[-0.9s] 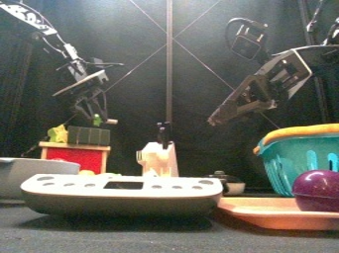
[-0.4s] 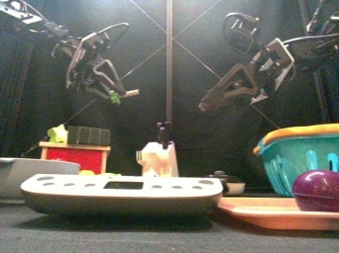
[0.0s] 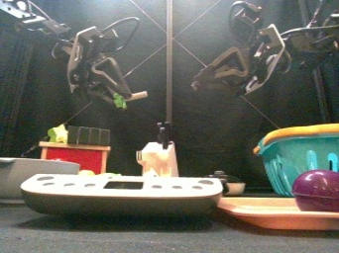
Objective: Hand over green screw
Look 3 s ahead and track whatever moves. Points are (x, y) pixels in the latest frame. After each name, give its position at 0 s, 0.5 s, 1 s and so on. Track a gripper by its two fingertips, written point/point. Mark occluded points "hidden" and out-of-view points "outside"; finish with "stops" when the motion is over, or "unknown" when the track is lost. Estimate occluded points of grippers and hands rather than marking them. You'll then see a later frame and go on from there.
green-headed wooden screw: (129, 99) (158, 100) (166, 98) (171, 97) (173, 95) (173, 98) (173, 101)
left gripper: (131, 97)/(118, 105) (161, 98)/(148, 106) (169, 96)/(156, 104) (174, 93)/(160, 102) (175, 91)/(162, 100) (175, 94)/(161, 103) (175, 97)/(161, 106)
right gripper: (192, 84)/(195, 89) (182, 84)/(184, 90) (178, 83)/(179, 91) (176, 87)/(178, 95) (176, 93)/(178, 103) (175, 95)/(177, 103) (174, 98)/(177, 103)

